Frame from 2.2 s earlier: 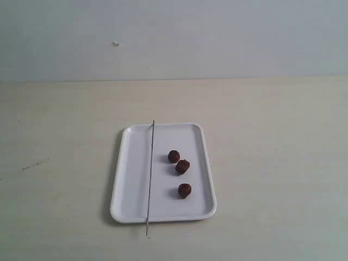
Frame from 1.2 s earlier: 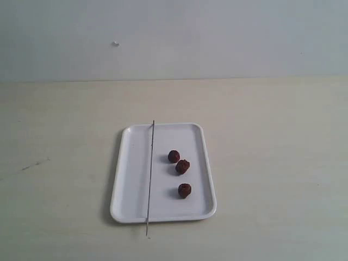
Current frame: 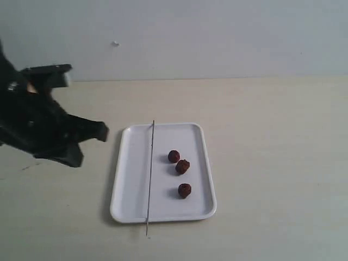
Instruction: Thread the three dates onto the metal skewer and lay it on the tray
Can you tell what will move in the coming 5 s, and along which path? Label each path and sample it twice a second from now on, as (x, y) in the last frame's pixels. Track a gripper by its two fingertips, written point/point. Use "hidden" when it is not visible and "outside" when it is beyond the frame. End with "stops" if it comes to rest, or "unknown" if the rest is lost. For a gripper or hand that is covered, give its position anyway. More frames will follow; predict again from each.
thin metal skewer: (150, 178) (150, 178) (150, 178) (147, 170) (121, 159) (77, 169) (61, 189) (62, 188) (67, 187) (69, 194) (70, 197)
robot's left gripper: (82, 164)/(82, 164) (140, 174)/(162, 177) (139, 193)/(159, 197) (147, 194)/(149, 195) (122, 163)/(124, 163) (53, 197)/(55, 198) (37, 216)/(38, 218) (39, 215)/(40, 216) (46, 212)/(47, 213) (48, 220)/(49, 221) (48, 221)/(50, 223)
robot's right gripper: outside outside outside outside outside outside outside outside outside outside (297, 93)/(297, 93)

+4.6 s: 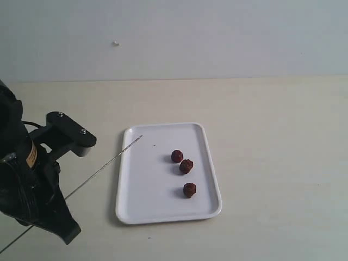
thin metal skewer: (70, 195) (71, 197) (72, 199) (61, 210) (50, 220) (43, 224) stops
dark red date: (177, 157) (177, 157) (177, 157) (177, 157) (177, 157) (177, 157) (177, 157) (177, 156) (178, 154) (178, 152) (176, 130)
robot's left gripper: (49, 221)/(50, 222) (49, 221)/(50, 223) (53, 227)/(54, 228) (46, 242)/(48, 243) (17, 260)/(18, 260) (12, 259)/(13, 260) stops
robot's right gripper: outside (294, 104)/(294, 103) (263, 121)/(263, 121) (196, 125)/(202, 120) (169, 134)/(186, 122) (163, 155)/(180, 141) (166, 164)/(182, 151) (168, 169)/(184, 156) (172, 166)/(180, 159) (173, 160)/(182, 153) (170, 137)/(179, 129)

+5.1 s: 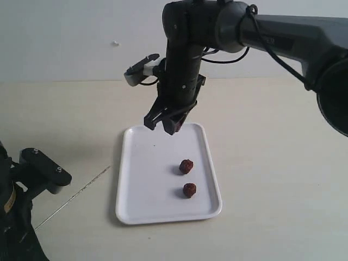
thin metal skewer: (43, 222) (47, 220) (66, 147) (80, 139) (89, 125) (90, 121) (92, 118) (94, 117) (95, 117) (97, 120) (99, 119)
dark red date: (175, 126) (172, 91) (180, 77) (166, 78) (160, 82) (162, 73) (161, 70) (157, 71) (155, 71) (155, 73) (158, 75)
robot's left gripper: (11, 257)/(12, 259) (16, 254)/(17, 255) (37, 170)/(38, 172) (59, 152)/(60, 153) (71, 141)/(71, 142) (73, 138)/(73, 139) (76, 135)/(77, 136) (78, 134)/(79, 135) (79, 135)/(79, 136) stops
robot's right gripper: (168, 134)/(177, 127) (161, 96)/(170, 94) (170, 77)/(176, 80) (157, 71)/(164, 75) (150, 81)/(157, 85) (152, 72)/(159, 76) (150, 69)/(158, 73) (146, 63)/(153, 68) (143, 70)/(151, 74) (144, 71)/(152, 75) (147, 75)/(155, 78)

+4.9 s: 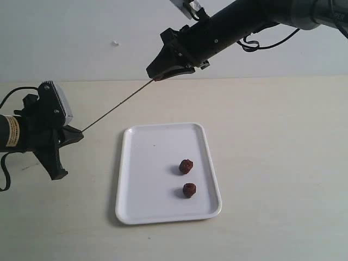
thin metal skewer: (98, 120) (99, 117) (102, 110) (107, 105) (108, 104) (106, 101) (107, 90) (109, 82) (99, 78) (79, 95) (77, 94)
dark red date: (157, 75) (159, 74) (153, 76) (143, 76) (143, 73) (139, 69) (136, 55) (134, 46) (120, 37) (104, 55) (102, 54)
robot's left gripper: (81, 136)/(82, 137) (82, 132)/(83, 133) (86, 127)/(86, 128) (92, 123)/(93, 124) (93, 122)/(93, 123) (92, 120)/(93, 121) (93, 117)/(93, 118) (98, 110)/(99, 111) (93, 108)/(94, 109) (68, 119)/(69, 120) (67, 115)/(68, 115)
robot's right gripper: (146, 74)/(154, 78) (148, 74)/(154, 77) (142, 76)/(148, 79) (133, 79)/(142, 82) (133, 62)/(151, 69) (140, 43)/(159, 51) (195, 65)/(214, 61) (195, 100)/(211, 91) (185, 140)/(196, 124) (187, 145)/(202, 131) (181, 174)/(198, 156)

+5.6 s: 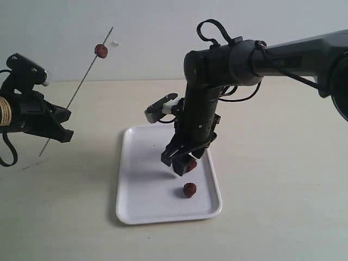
thin metal skewer: (76, 91) (76, 91) (76, 91) (77, 96) (83, 105) (105, 116) (114, 117) (113, 112) (112, 112) (112, 113) (118, 110)
dark red date: (101, 51) (101, 51) (101, 51) (105, 58) (117, 71) (144, 89) (155, 92) (153, 88) (150, 88) (149, 89) (155, 84)
dark red date: (190, 165) (189, 166) (190, 165) (190, 145) (185, 108) (196, 73) (200, 60) (195, 58) (185, 62) (186, 67) (185, 72)
robot's left gripper: (67, 115)/(68, 115) (67, 115)/(68, 115) (67, 115)/(68, 115) (67, 115)/(68, 115) (67, 123)/(68, 124) (89, 136)/(90, 137) (96, 134)/(97, 135) (94, 127)/(94, 128) (93, 128)/(94, 129) (93, 128)/(94, 129) (100, 125)/(101, 126)
robot's right gripper: (177, 175)/(196, 159) (175, 181)/(195, 163) (183, 177)/(196, 166) (185, 176)/(194, 168) (180, 120)/(190, 116) (189, 66)/(196, 69) (188, 57)/(195, 61) (182, 55)/(190, 61) (171, 62)/(179, 67) (175, 67)/(183, 71) (174, 71)/(183, 75)

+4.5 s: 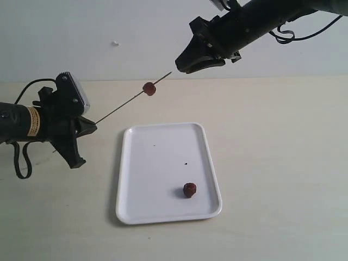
thin metal skewer: (112, 113) (118, 110) (117, 112) (117, 114) (118, 113) (119, 113) (120, 113) (124, 110) (127, 108) (117, 105) (108, 102)
dark red date: (149, 89) (155, 84) (154, 88) (154, 91) (155, 91) (156, 90) (157, 90) (161, 86) (160, 85) (148, 81) (136, 77)
dark red date: (186, 67) (185, 72) (185, 71) (185, 71) (185, 72) (185, 72) (183, 73) (176, 77) (171, 78) (157, 73) (143, 69)
robot's left gripper: (93, 128)/(94, 129) (100, 125)/(101, 126) (99, 127)/(100, 128) (96, 128)/(97, 129) (96, 128)/(97, 129) (100, 128)/(100, 129) (102, 129)/(102, 130) (106, 126)/(107, 127) (110, 124)/(110, 125) (113, 121)/(114, 122) (104, 124)/(104, 125)
robot's right gripper: (175, 67)/(183, 71) (174, 71)/(183, 75) (174, 69)/(182, 74) (176, 72)/(184, 76) (175, 71)/(183, 75) (174, 71)/(182, 75) (171, 73)/(179, 77) (164, 77)/(172, 80) (160, 79)/(169, 82) (156, 77)/(173, 84) (189, 52)/(212, 53)

